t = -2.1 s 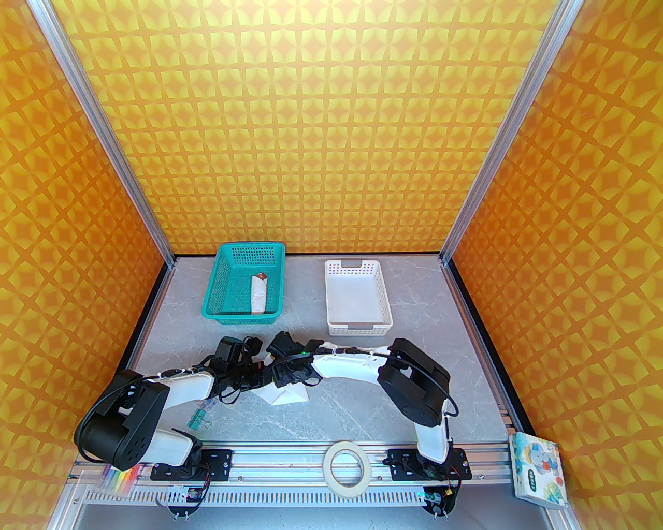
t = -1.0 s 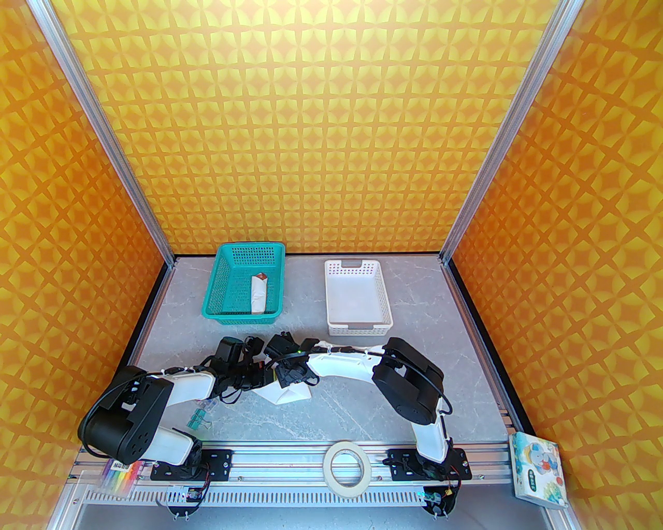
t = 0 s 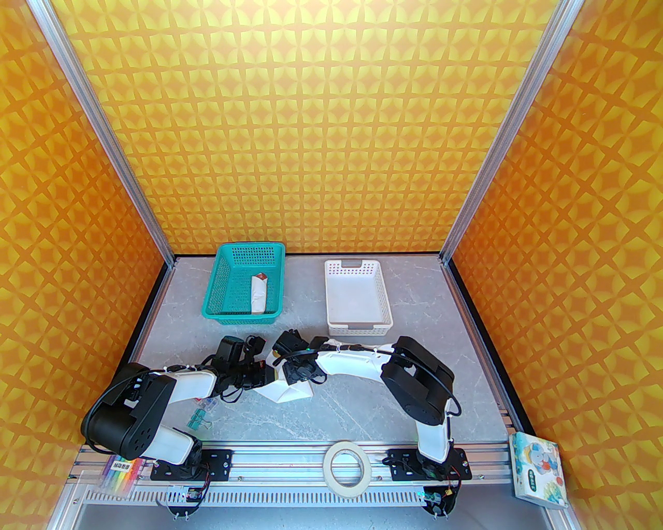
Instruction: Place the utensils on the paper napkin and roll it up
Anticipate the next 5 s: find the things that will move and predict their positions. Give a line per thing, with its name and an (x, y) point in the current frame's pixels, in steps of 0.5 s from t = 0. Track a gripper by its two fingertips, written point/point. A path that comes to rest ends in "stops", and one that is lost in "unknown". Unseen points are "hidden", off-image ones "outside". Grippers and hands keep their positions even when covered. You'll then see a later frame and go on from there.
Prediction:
right gripper: (288, 384)/(284, 374) (284, 381)/(280, 371) (281, 378)/(277, 369) (283, 377)/(279, 368) (286, 376)/(281, 367) (287, 375)/(283, 366) (286, 373)/(283, 364) (287, 376)/(284, 367) (288, 379)/(284, 370) (291, 383)/(287, 374) (299, 391)/(296, 382)

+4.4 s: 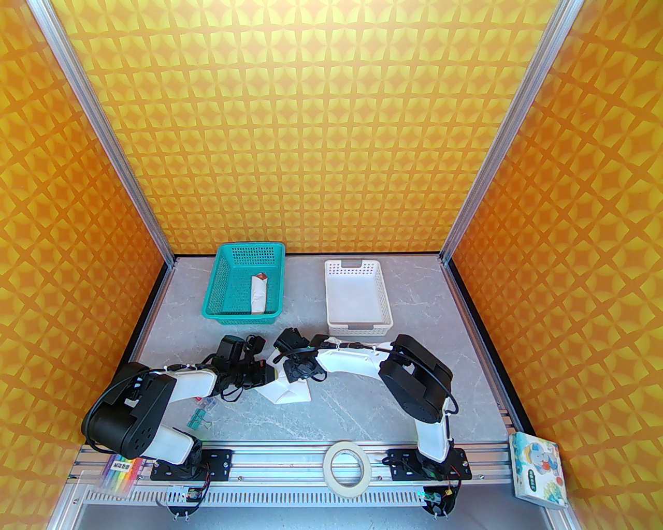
right gripper: (289, 382)/(285, 373) (297, 389)/(294, 381) (305, 397)/(303, 389) (307, 401)/(306, 395) (307, 402)/(306, 396) (308, 394)/(307, 388) (303, 381)/(303, 375) (301, 379)/(301, 372) (303, 379)/(302, 373) (304, 377)/(302, 371) (301, 371)/(300, 365)

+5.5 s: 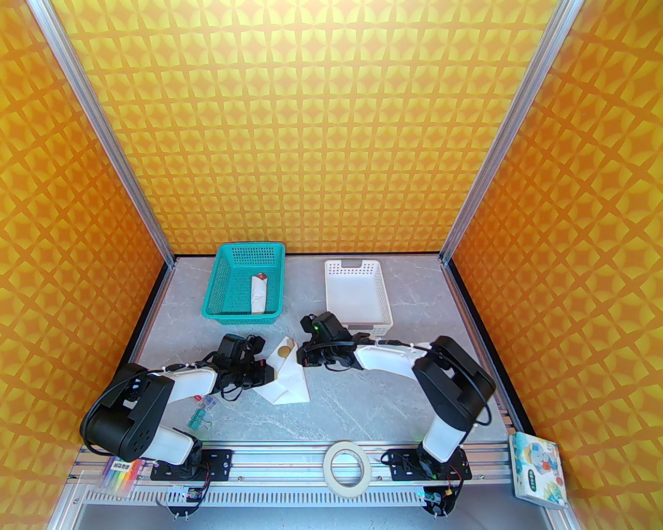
right gripper: (298, 364)/(297, 358) (301, 366)/(300, 360) (304, 366)/(303, 360) (299, 360)/(299, 353) (298, 361)/(298, 354) (298, 358)/(298, 352) (300, 356)/(299, 350) (301, 354)/(301, 348) (303, 352)/(302, 346) (304, 368)/(303, 362) (304, 386)/(303, 379)

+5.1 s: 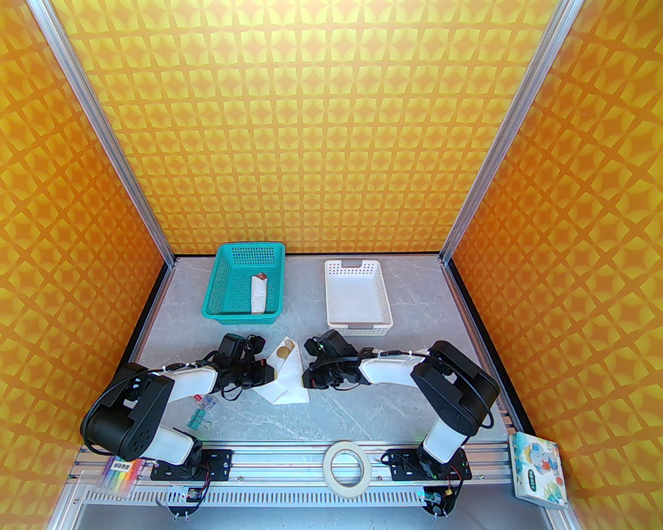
right gripper: (304, 387)/(302, 381) (306, 393)/(305, 387) (309, 398)/(308, 391) (314, 401)/(313, 394) (293, 381)/(290, 373) (284, 380)/(281, 371) (286, 381)/(281, 372) (290, 385)/(286, 376) (299, 393)/(296, 385) (308, 402)/(307, 394) (308, 403)/(307, 397)

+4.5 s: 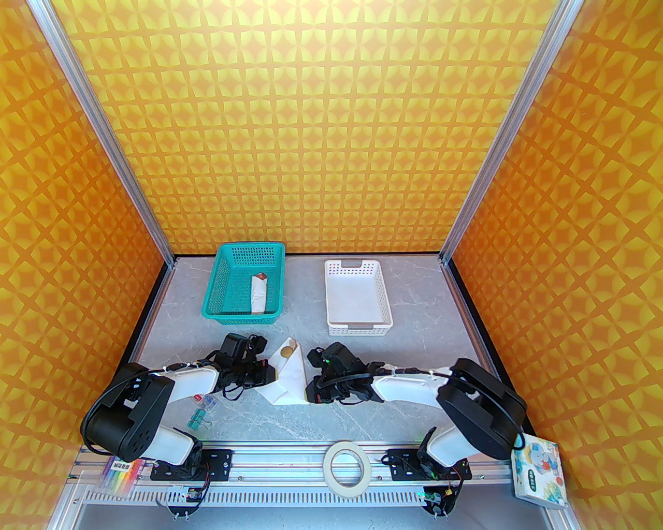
left gripper: (277, 380)/(276, 375) (277, 380)/(276, 375) (276, 379)/(275, 373) (269, 376)/(268, 369) (256, 377)/(257, 369) (256, 380)/(260, 370) (256, 382)/(264, 372) (256, 383)/(267, 372) (258, 377)/(268, 369) (264, 369)/(271, 362) (261, 379)/(266, 374)

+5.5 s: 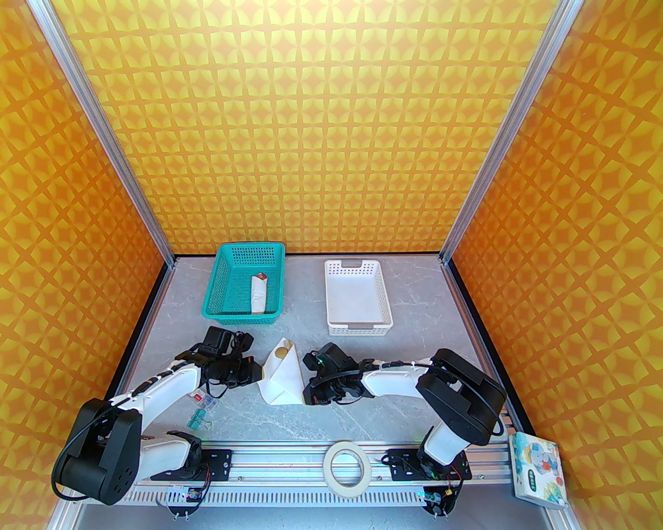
left gripper: (261, 380)/(262, 376) (271, 375)/(271, 371) (281, 370)/(281, 366) (289, 368)/(289, 364) (295, 368)/(295, 363) stops
right gripper: (306, 405)/(305, 399) (305, 404)/(304, 398) (305, 404)/(304, 397) (305, 404)/(304, 397) (305, 404)/(304, 397) (305, 404)/(304, 397) (307, 397)/(305, 390) (289, 402)/(286, 393) (284, 400)/(281, 391) (288, 396)/(286, 389) (295, 402)/(292, 393)

